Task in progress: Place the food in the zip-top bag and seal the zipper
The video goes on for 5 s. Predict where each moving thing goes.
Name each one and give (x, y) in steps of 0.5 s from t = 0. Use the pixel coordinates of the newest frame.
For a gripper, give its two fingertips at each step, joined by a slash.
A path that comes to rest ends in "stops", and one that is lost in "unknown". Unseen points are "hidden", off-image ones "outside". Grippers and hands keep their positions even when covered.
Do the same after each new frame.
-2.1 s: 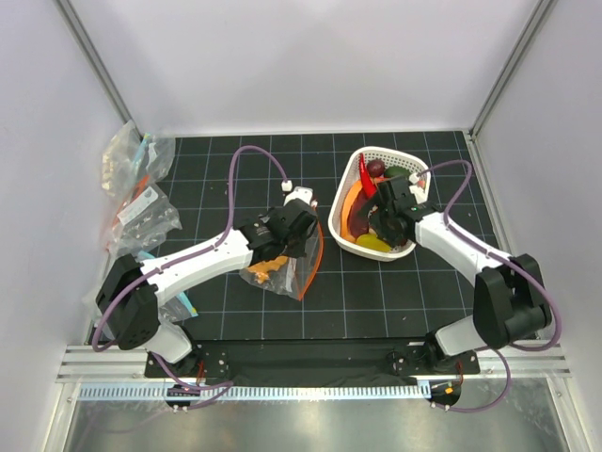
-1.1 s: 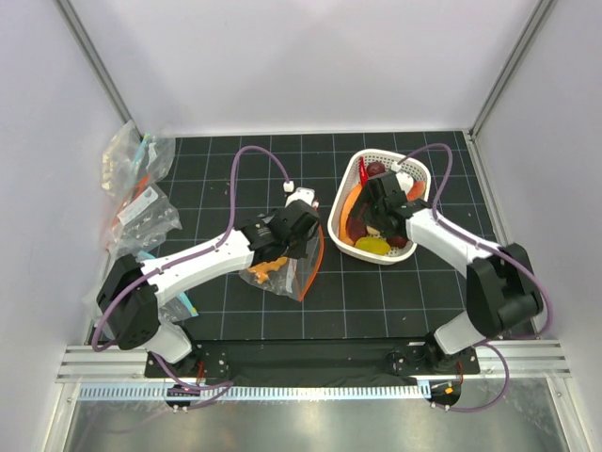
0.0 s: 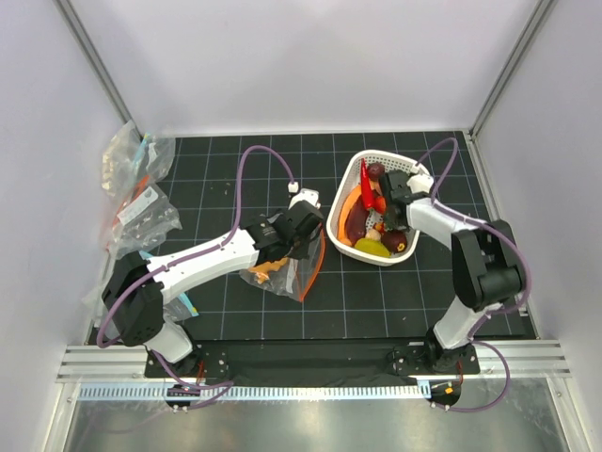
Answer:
clear zip-top bag with orange zipper: (289, 256) (290, 257) (288, 255) (286, 253) (290, 253) (293, 253) (286, 248) (285, 248) (286, 249) (286, 249) (277, 242)
small red-yellow fruit cluster with leaves: (381, 222) (378, 218) (344, 228) (317, 238) (307, 248) (299, 252) (289, 248) (288, 248) (289, 249) (289, 249) (280, 242)
red chili pepper: (366, 185) (367, 185) (367, 185) (367, 185) (367, 185) (367, 185) (366, 185) (365, 182) (363, 178) (356, 176) (305, 194)
robot's left gripper: (301, 248)/(301, 248) (302, 248)/(302, 248) (302, 248)/(302, 248) (298, 244)/(298, 244) (303, 246)/(303, 246) (295, 241)/(295, 241) (287, 238)/(287, 238) (292, 241)/(292, 241) (292, 241)/(292, 241) (291, 241)/(291, 241) (281, 233)/(281, 233)
robot's right gripper: (396, 221)/(401, 224) (388, 205)/(394, 208) (347, 208)/(350, 208) (314, 226)/(316, 225) (302, 236)/(305, 234) (299, 233)/(317, 224) (326, 213)/(345, 210) (359, 201)/(381, 204) (366, 207)/(377, 209) (362, 202)/(372, 204) (317, 219)/(325, 216)

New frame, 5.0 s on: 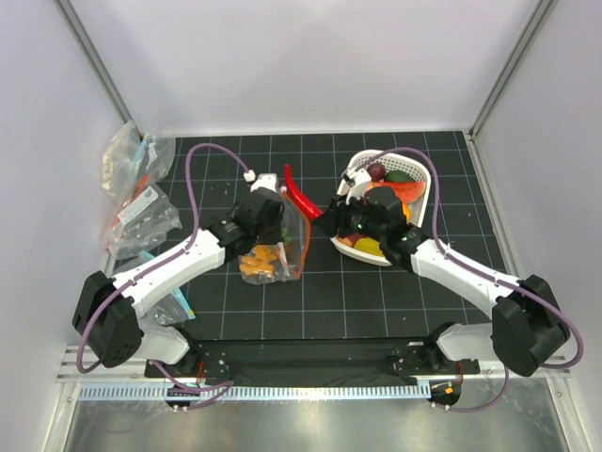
clear zip-top bag with orange zipper: (277, 241) (263, 235) (258, 229) (268, 235) (274, 238) (276, 239) (278, 239) stops
small red-yellow fruit cluster with leaves: (279, 241) (264, 235) hidden hidden hidden hidden hidden hidden hidden hidden hidden
red chili pepper: (300, 196) (280, 214) (274, 237) (276, 234) hidden hidden (285, 244) stops
robot's left gripper: (279, 232)/(279, 232) (260, 225)/(260, 225) (259, 225)/(259, 225) (285, 231)/(285, 231) (289, 234)/(289, 234) (273, 226)/(273, 226) (276, 228)/(276, 228) (278, 230)/(278, 230) stops
robot's right gripper: (315, 221)/(323, 218) (297, 235)/(303, 232) (293, 258)/(299, 254) (295, 253)/(302, 249) (290, 250)/(304, 243) (293, 243)/(305, 236) (335, 212)/(355, 209) (352, 215)/(378, 220) (346, 214)/(370, 219) (359, 215)/(363, 217) (368, 203)/(376, 207)

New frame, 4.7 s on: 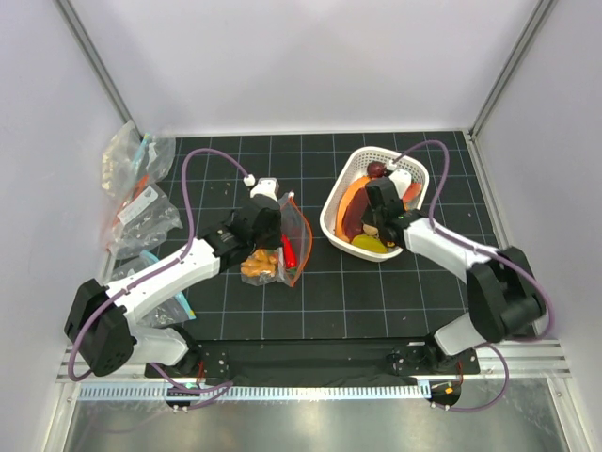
robot's right gripper: (368, 212)/(371, 213) (369, 204)/(398, 216) (377, 212)/(406, 223) (377, 215)/(404, 227) (381, 212)/(393, 218) (370, 211)/(399, 222) (381, 221)/(407, 233) (381, 223)/(405, 236) (377, 222)/(393, 231) (368, 209)/(392, 219) (373, 219)/(398, 234)

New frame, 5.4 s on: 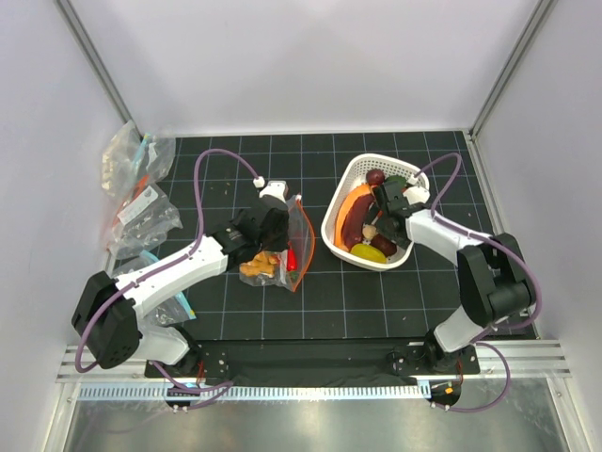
clear zip-top bag with orange zipper: (281, 246) (281, 246) (281, 246) (281, 246) (280, 246) (279, 245) (279, 245) (286, 251) (297, 261) (304, 261) (301, 257)
red chili pepper: (291, 254) (291, 254) (291, 254) (291, 254) (290, 254) (290, 253) (290, 253) (296, 259) (305, 267) (316, 269) (315, 267)
dark red apple: (384, 245) (385, 245) (385, 245) (385, 245) (387, 246) (379, 240) (377, 229) (366, 229) (348, 237) (334, 240) (323, 244)
robot's left gripper: (287, 238)/(287, 238) (288, 238)/(288, 238) (288, 238)/(288, 238) (287, 238)/(287, 238) (285, 238)/(285, 238) (285, 237)/(285, 237) (285, 237)/(285, 237) (294, 242)/(294, 242) (313, 254)/(313, 254) (319, 252)/(319, 252) (318, 249)/(318, 249)
robot's right gripper: (374, 223)/(398, 240) (385, 226)/(395, 232) (379, 214)/(405, 228) (366, 220)/(393, 223) (368, 234)/(396, 235) (363, 236)/(387, 237) (364, 218)/(385, 222) (362, 207)/(383, 211) (332, 224)/(349, 222) (321, 227)/(335, 225) (308, 233)/(325, 231)

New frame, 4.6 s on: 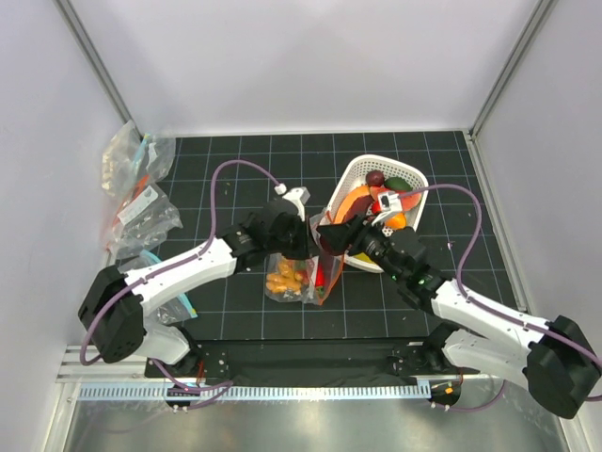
clear zip-top bag with orange zipper: (305, 261) (301, 257) (300, 256) (296, 246) (290, 230) (288, 226) (287, 229) (283, 232) (279, 233) (282, 237) (285, 240)
small red-yellow fruit cluster with leaves: (302, 274) (299, 272) (296, 268) hidden hidden hidden (282, 237) hidden hidden hidden hidden
red chili pepper: (319, 269) (315, 266) (312, 263) (304, 249) (293, 229) (290, 224) (290, 227) (282, 233) (276, 239) (278, 243) (278, 246)
dark red apple: (331, 241) (324, 247) (322, 264) (312, 264) (303, 250) (298, 247) (295, 249) (291, 250) (286, 252) (290, 254) (291, 257)
robot's left gripper: (319, 251)/(319, 251) (317, 249)/(317, 249) (314, 247)/(314, 247) (299, 239)/(299, 239) (286, 224)/(286, 224) (267, 214)/(267, 214) (267, 219)/(267, 219) (250, 211)/(250, 211) (266, 218)/(266, 218) (273, 220)/(273, 220) (284, 225)/(284, 225)
robot's right gripper: (319, 227)/(334, 225) (308, 233)/(325, 231) (302, 229)/(330, 228) (317, 229)/(340, 227) (321, 225)/(321, 225) (313, 201)/(313, 201) (315, 211)/(316, 211) (307, 218)/(322, 215) (339, 201)/(359, 202) (360, 204)/(392, 206) (369, 209)/(400, 210)

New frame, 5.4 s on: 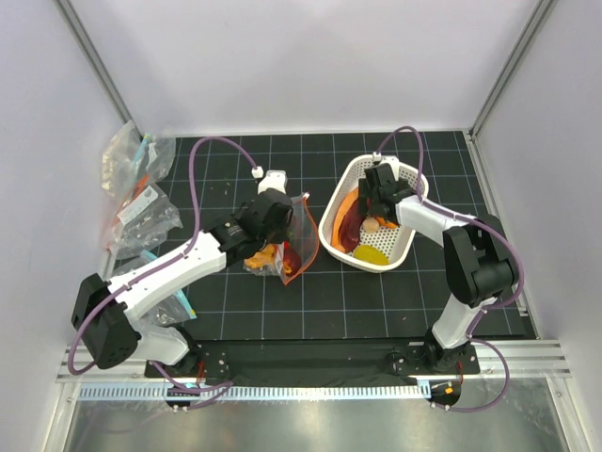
orange-red mango: (383, 217) (378, 218) (365, 216) (341, 220) (307, 233) (306, 232) (303, 239) (289, 232) (277, 230) stops
robot's left gripper: (283, 227)/(283, 227) (284, 227)/(284, 227) (285, 227)/(285, 227) (283, 228)/(283, 228) (285, 226)/(285, 226) (289, 229)/(289, 229) (292, 228)/(292, 228) (282, 227)/(282, 227) (264, 222)/(264, 222) (269, 225)/(269, 225) (270, 225)/(270, 225)
robot's right gripper: (367, 209)/(394, 209) (365, 211)/(390, 212) (364, 208)/(383, 210) (327, 219)/(343, 215) (299, 234)/(310, 224) (299, 229)/(312, 223) (295, 234)/(316, 226) (303, 222)/(323, 214) (323, 219)/(345, 216) (351, 209)/(366, 210) (373, 190)/(385, 193)

